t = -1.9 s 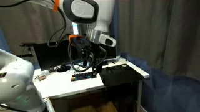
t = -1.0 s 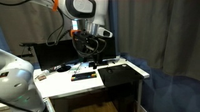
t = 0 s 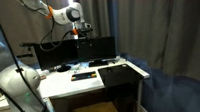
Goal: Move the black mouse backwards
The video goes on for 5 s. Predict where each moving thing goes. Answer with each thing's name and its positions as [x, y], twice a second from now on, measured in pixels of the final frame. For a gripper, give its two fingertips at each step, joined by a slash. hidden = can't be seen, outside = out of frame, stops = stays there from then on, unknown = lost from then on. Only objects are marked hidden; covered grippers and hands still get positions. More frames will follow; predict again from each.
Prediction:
gripper: [91, 48]/[81, 50] [97, 49]/[88, 51] [96, 48]/[88, 51] [97, 49]/[89, 51] [101, 53]/[96, 54] [104, 57]/[102, 58] [105, 61]/[105, 61] [105, 61]/[105, 61] [104, 65]/[104, 65] [107, 65]/[107, 65] [108, 67]/[108, 67]

